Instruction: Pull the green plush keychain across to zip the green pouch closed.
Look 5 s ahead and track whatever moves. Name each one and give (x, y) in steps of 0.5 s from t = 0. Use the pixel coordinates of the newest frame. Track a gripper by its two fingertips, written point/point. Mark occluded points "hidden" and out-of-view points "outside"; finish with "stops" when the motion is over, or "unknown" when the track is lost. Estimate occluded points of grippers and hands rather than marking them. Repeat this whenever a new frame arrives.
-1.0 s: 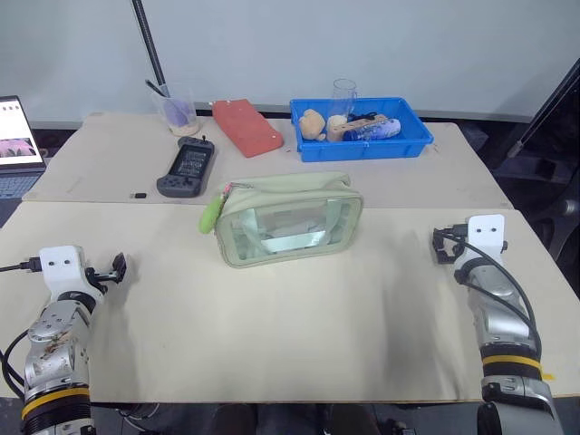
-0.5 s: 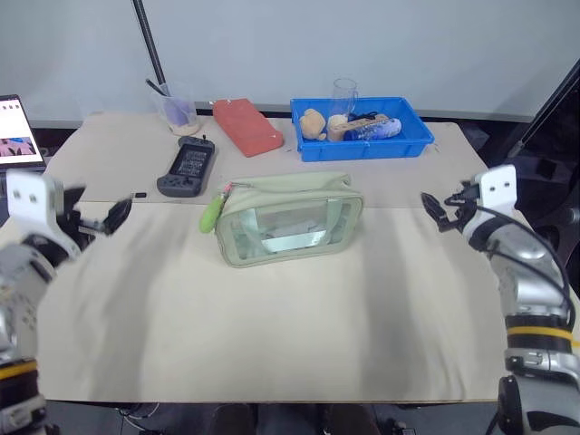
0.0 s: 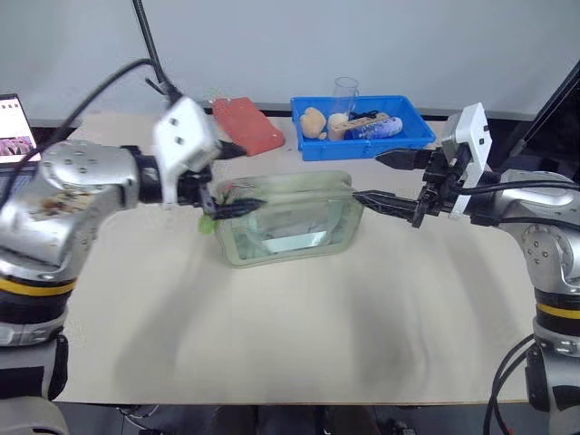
green pouch with clear window: (289, 219) (292, 217) (269, 214) (275, 228) (274, 231) (269, 231) stops
green plush ring keychain: (211, 215) hidden hidden hidden (182, 220) (180, 219) (180, 216) (182, 212) (196, 195) (240, 187) (237, 189)
left gripper: (266, 202)/(247, 151) (271, 214)/(268, 197) (245, 203)/(242, 193) (250, 219)/(247, 206) (258, 229)/(260, 196) (259, 211)/(253, 153) (198, 201)/(179, 158) (181, 230)/(160, 204) (193, 207)/(190, 200) (229, 200)/(222, 185) (208, 216)/(191, 179)
right gripper: (353, 195)/(374, 158) (340, 201)/(366, 163) (339, 200)/(365, 162) (338, 211)/(356, 169) (338, 228)/(351, 184) (333, 237)/(340, 206) (329, 227)/(335, 220) stops

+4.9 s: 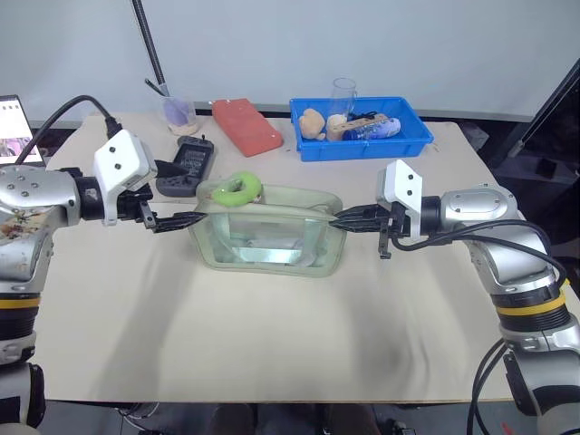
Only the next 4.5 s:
green pouch with clear window: (267, 227) (269, 227) (270, 227) (274, 227) (276, 227) (282, 227) (272, 226) (264, 225) (260, 225) (259, 226)
green plush ring keychain: (237, 189) (237, 189) (238, 187) (241, 188) (241, 189) (273, 163) (285, 169) (362, 188) hidden (350, 250)
left gripper: (208, 215)/(189, 171) (209, 222)/(199, 209) (210, 220)/(201, 212) (213, 221)/(204, 214) (215, 222)/(206, 215) (220, 223)/(211, 215) (210, 221)/(201, 213) (198, 219)/(190, 212) (198, 218)/(190, 210) (190, 228)/(172, 196)
right gripper: (329, 223)/(333, 216) (330, 224)/(334, 217) (319, 229)/(325, 196) (237, 219)/(246, 171) (232, 205)/(240, 185) (265, 170)/(273, 159) (276, 175)/(284, 166) (353, 191)/(361, 185) (335, 235)/(340, 228) (355, 216)/(373, 194)

